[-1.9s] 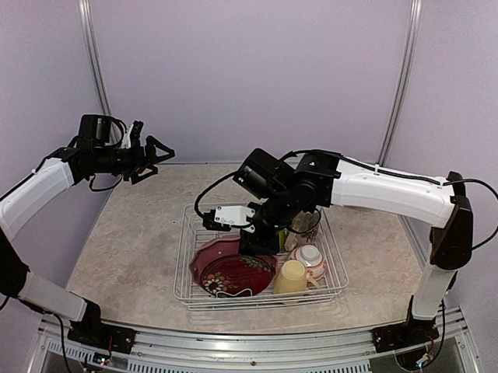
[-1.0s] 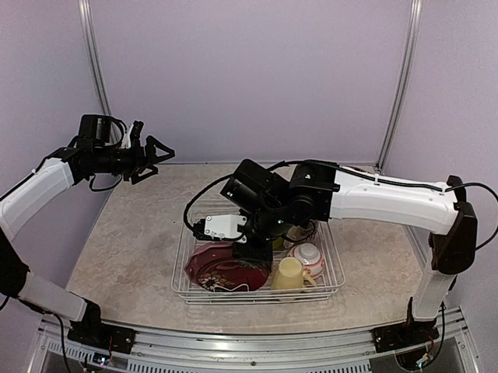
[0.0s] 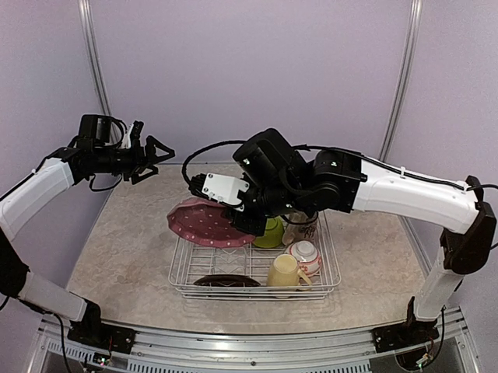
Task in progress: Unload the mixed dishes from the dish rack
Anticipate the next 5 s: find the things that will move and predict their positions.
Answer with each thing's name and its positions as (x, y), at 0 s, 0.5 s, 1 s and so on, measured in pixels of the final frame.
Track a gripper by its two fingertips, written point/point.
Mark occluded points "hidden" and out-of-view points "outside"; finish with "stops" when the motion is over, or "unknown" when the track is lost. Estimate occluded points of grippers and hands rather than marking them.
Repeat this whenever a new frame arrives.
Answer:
pink polka-dot plate: (212, 223) (257, 181) (323, 157) (359, 160) (369, 171) (360, 176) (359, 176) (359, 176) (359, 178) (360, 181) (360, 182)
robot's right gripper: (224, 213)/(226, 205) (277, 174)/(281, 169) (334, 158)/(336, 161) (387, 160)/(388, 164) (381, 172)/(382, 176) (371, 180)/(372, 184) (369, 177)/(371, 182) (370, 170)/(377, 180) (368, 175)/(381, 184) (364, 181)/(383, 191) (364, 167)/(386, 177)

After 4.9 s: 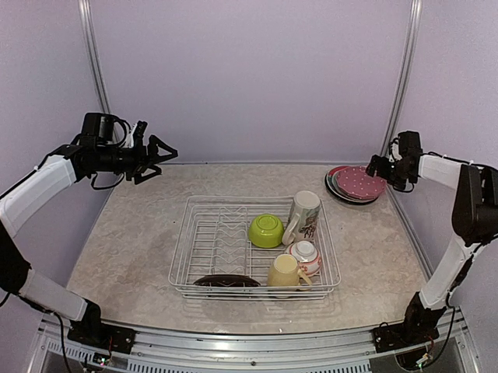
dark red floral plate: (227, 283) (227, 283) (227, 283) (227, 281) (227, 280) (226, 276) (224, 254) (262, 197) (339, 169) (386, 169) (382, 168)
robot's right gripper: (366, 170)/(388, 180) (306, 173)/(328, 164) (226, 277)/(237, 240) (228, 280)/(232, 257) (227, 273)/(227, 269) (228, 269)/(229, 265) (225, 241)/(226, 237) (269, 189)/(272, 187) (354, 174)/(355, 176) (405, 175)/(405, 178) (388, 169)/(389, 171)

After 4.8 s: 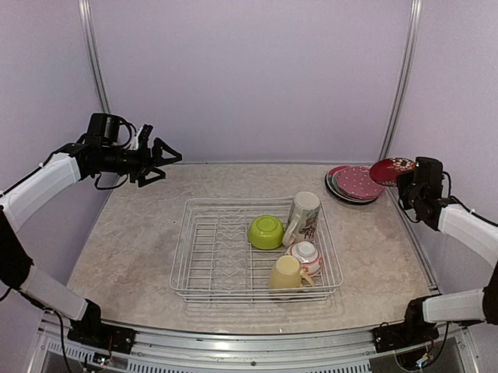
dark red floral plate: (393, 172) (369, 163) (358, 174) (354, 172) (353, 175) stops
robot's right gripper: (402, 179)/(402, 181) (380, 166)/(381, 168) (369, 177)/(370, 179) (362, 174)/(363, 176) (364, 172)/(373, 183) (361, 175)/(384, 186) (358, 200)/(385, 205) (322, 204)/(348, 203) (294, 205)/(325, 203) (290, 214)/(322, 209) (290, 213)/(316, 208)

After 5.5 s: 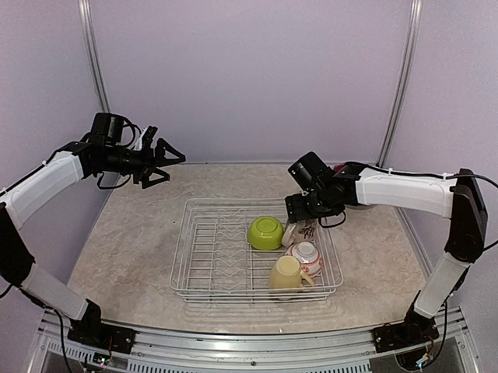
tall patterned white mug: (302, 221) (296, 205) (273, 186) (233, 168) (221, 168) (214, 172) (203, 170) (163, 173) (135, 194) (130, 204) (133, 203)
robot's left gripper: (170, 176)/(184, 159) (170, 176)/(185, 159) (186, 176)/(193, 155) (203, 183)/(201, 160) (205, 176)/(202, 163) (203, 167)/(202, 165) (193, 165)/(193, 164) (165, 161)/(166, 159) (141, 194)/(143, 193) (138, 202)/(140, 202) (134, 202)/(144, 199)
robot's right gripper: (290, 213)/(316, 208) (292, 196)/(317, 197) (278, 170)/(294, 178) (240, 158)/(248, 167) (230, 162)/(235, 171) (225, 164)/(229, 174) (239, 164)/(245, 175) (255, 161)/(269, 171) (252, 182)/(278, 183) (256, 204)/(287, 196) (255, 224)/(286, 211)

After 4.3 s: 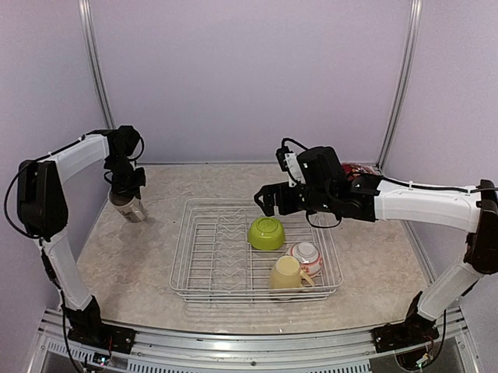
yellow mug: (288, 276) (288, 276) (288, 276) (288, 276) (288, 276) (288, 276) (288, 273) (280, 249) (266, 247) stops
robot's left gripper: (137, 199)/(139, 198) (136, 202)/(142, 201) (128, 188)/(148, 182) (134, 169)/(156, 157) (140, 164)/(160, 151) (143, 167)/(162, 153) (146, 169)/(165, 154) (152, 170)/(170, 155) (167, 171)/(184, 157) (171, 172)/(187, 158) (173, 174)/(189, 161)
robot's right gripper: (255, 199)/(285, 193) (256, 220)/(287, 208) (256, 236)/(286, 221) (260, 258)/(289, 239) (266, 274)/(295, 253) (271, 278)/(292, 263) (270, 272)/(292, 258) (267, 233)/(290, 225) (293, 197)/(293, 197) (268, 230)/(286, 227) (270, 246)/(284, 243)

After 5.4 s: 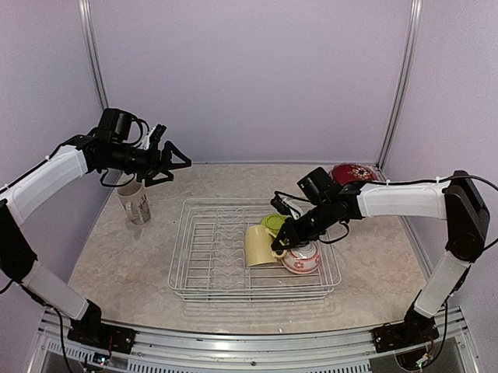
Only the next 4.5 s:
yellow mug: (262, 246) (263, 220) (259, 193) (246, 163) (228, 152) (219, 154) (205, 151) (196, 156) (187, 162) (172, 162)
robot's left gripper: (174, 177)/(190, 164) (186, 182)/(200, 169) (222, 201)/(231, 196) (208, 185)/(221, 182) (191, 176)/(199, 169) (182, 166)/(188, 158) (189, 169)/(193, 163) (187, 167)/(189, 164) (181, 171)/(182, 169) (163, 166)/(165, 165)
robot's right gripper: (274, 248)/(275, 248) (280, 236)/(282, 235) (270, 201)/(272, 201) (260, 178)/(261, 180) (226, 162)/(225, 165) (230, 168)/(229, 170) (216, 161)/(215, 164) (200, 169)/(199, 172) (205, 170)/(200, 187) (220, 172)/(221, 193)

